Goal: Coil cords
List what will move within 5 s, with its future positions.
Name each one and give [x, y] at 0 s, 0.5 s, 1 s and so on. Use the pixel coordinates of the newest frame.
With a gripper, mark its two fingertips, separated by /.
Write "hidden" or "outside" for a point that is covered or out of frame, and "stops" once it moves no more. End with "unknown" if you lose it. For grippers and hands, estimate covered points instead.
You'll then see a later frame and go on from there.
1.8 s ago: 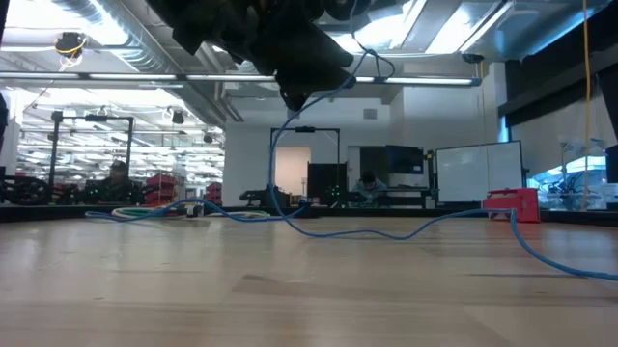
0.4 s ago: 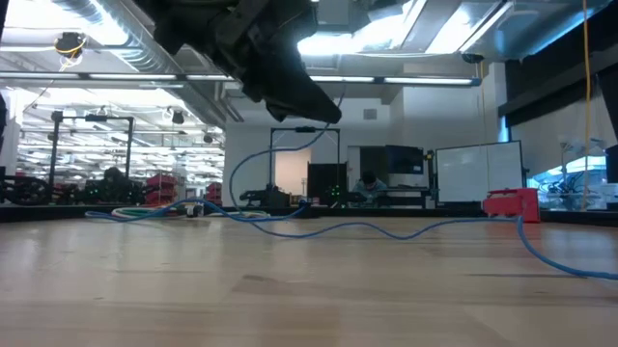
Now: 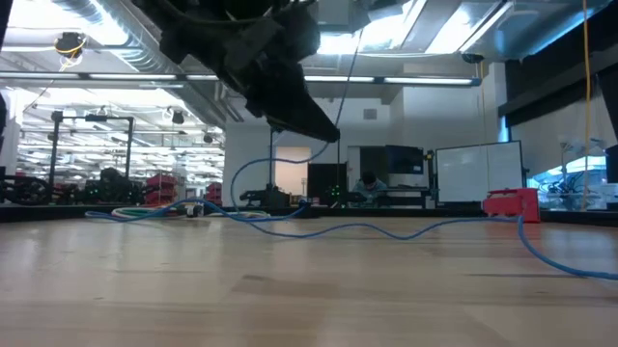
blue cord: [362, 221] [372, 222] [363, 222] [408, 219] [439, 215] [443, 213] [443, 212] [444, 212] [444, 212] [442, 213] [439, 214]
robot's left gripper: [331, 149]/[331, 149] [332, 159]/[332, 158] [288, 170]/[283, 167] [294, 120]/[285, 117] [360, 37]/[361, 25] [369, 12]/outside [390, 34]/[396, 19] [398, 20]/[404, 2] [396, 25]/[402, 10] [397, 27]/[397, 27] [386, 64]/[386, 64]

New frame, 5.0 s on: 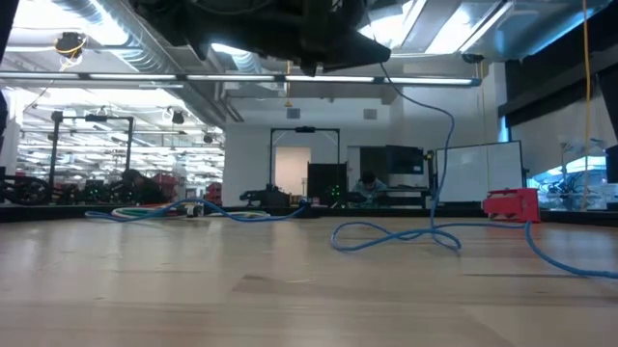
blue cord: [439, 214] [427, 217] [463, 210] [463, 210] [463, 210] [463, 209] [463, 208] [462, 207] [462, 206] [462, 206] [455, 211]
robot's left gripper: [386, 64]/[386, 64] [377, 59]/[378, 58] [375, 65]/[376, 64] [386, 35]/[391, 24] [414, 17]/outside [424, 3]/outside outside outside outside outside [417, 16]/[418, 16]

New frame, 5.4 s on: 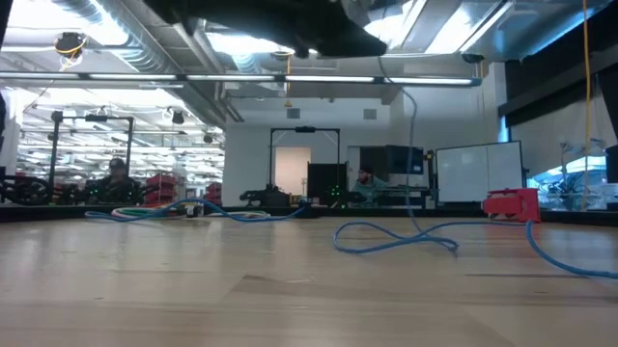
blue cord: [427, 217] [422, 213] [427, 208] [443, 213] [435, 217] [427, 217] [426, 217] [425, 217] [425, 217] [424, 218] [430, 213]
black spool: hidden [396, 9] [384, 77] [373, 99] [363, 54] [347, 8] [345, 6] [342, 3] [338, 0] [338, 1] [348, 7]
robot's left gripper: [383, 52]/[384, 52] [338, 63]/[339, 63] [329, 46]/[330, 45] [320, 68]/[321, 68] [341, 105]/[344, 99] [367, 106]/[373, 103] [373, 91]/[379, 85] [378, 81]/[380, 79] [380, 91]/[380, 91] [373, 112]/[373, 112] [327, 100]/[327, 100]
robot's right gripper: outside outside [389, 62]/[389, 62] [378, 85]/[378, 85] [369, 34]/[369, 34] outside outside outside outside outside outside

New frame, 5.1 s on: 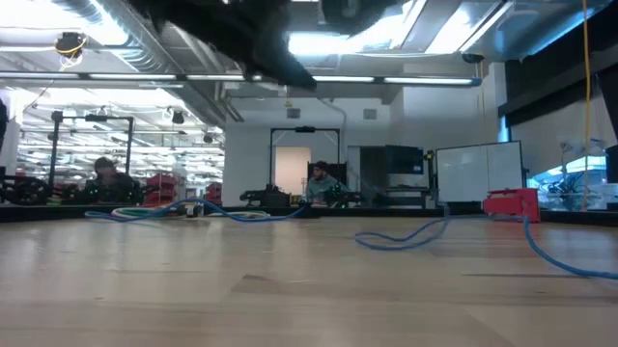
blue cord: [431, 212] [435, 209] [448, 203] [456, 200] [458, 200] [455, 198] [457, 200] [456, 200] [438, 199] [409, 197] [405, 196]
black spool: [350, 8] [354, 69] [341, 68] [331, 52] [326, 25] [332, 2] [333, 0] hidden hidden hidden [360, 87]
robot's left gripper: [313, 90]/[313, 90] [312, 41]/[312, 41] [348, 23]/[348, 23] [362, 28]/[362, 27] [361, 34]/[367, 24] [354, 50]/[359, 41] [353, 46]/[356, 39] [367, 61]/[368, 61] [346, 79]/[346, 79] [307, 76]/[307, 76] [312, 53]/[312, 53]
robot's right gripper: outside [360, 57]/[360, 57] [342, 55]/[342, 55] [343, 46]/[343, 46] [336, 7]/[336, 7] outside outside outside outside outside [367, 76]/[368, 76]

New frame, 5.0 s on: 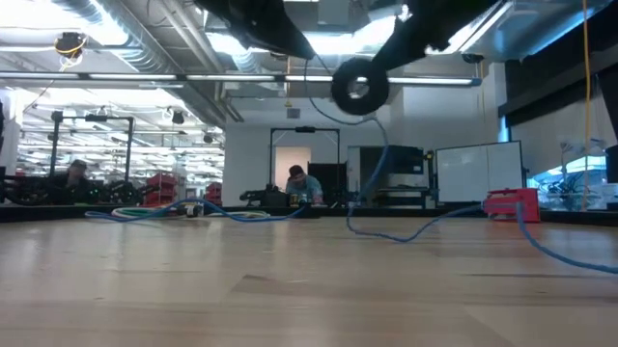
blue cord: [405, 196] [403, 185] [426, 187] [449, 190] [447, 190] [446, 189] [445, 188] [454, 190] [463, 193] [464, 191] [441, 188]
black spool: [360, 87] [338, 116] [346, 89] [354, 62] [354, 62] [354, 61] [354, 61] [339, 33] [324, 5] [332, 7] [327, 8]
robot's left gripper: [312, 53]/[312, 53] [315, 61]/[315, 61] [312, 83]/[315, 81] [300, 90]/[300, 86] [313, 91]/[312, 86] [326, 84]/[326, 78] [331, 78]/[331, 77] [359, 29]/[360, 29] [363, 54]/[363, 53] [364, 11]/[365, 10] [363, 10]/[364, 10]
robot's right gripper: [367, 76]/[368, 76] [345, 100]/[345, 99] [360, 46]/[360, 46] [362, 48]/[362, 48] [362, 49]/[363, 49] [362, 49]/[363, 49] [362, 48]/[362, 48] [336, 29]/[336, 29] outside outside outside

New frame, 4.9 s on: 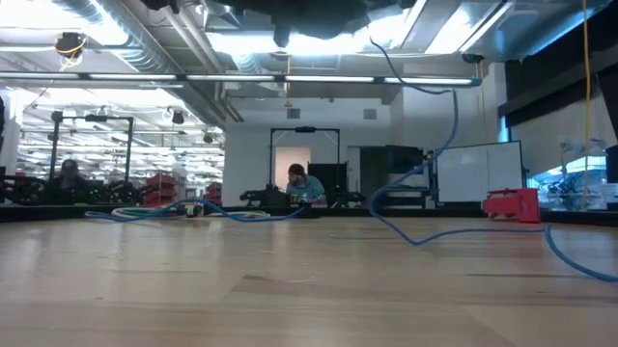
blue cord: [441, 188] [442, 188] [433, 193] [417, 201] [410, 202] [421, 202] [491, 233] [487, 232] [484, 230] stops
black spool: [326, 10] [330, 4] [326, 3] [325, 12] [333, 35] [334, 31] [335, 33] [330, 30] [325, 27] [321, 21] [316, 15]
robot's left gripper: [363, 12]/[363, 11] [360, 26]/[360, 26] [357, 9]/[359, 7] [304, 25]/[303, 17] [274, 75]/[273, 72] [268, 96]/[269, 96] [291, 71]/[290, 72] [298, 54]/[298, 56] [291, 17]/[289, 13] [292, 12]/[290, 7] [299, 14]/[296, 7]
robot's right gripper: outside outside outside outside [333, 18]/[333, 18] [334, 14]/[335, 14] [335, 17]/[335, 17] [334, 18]/[334, 18] [326, 10]/[326, 10] [322, 3]/[322, 3] outside

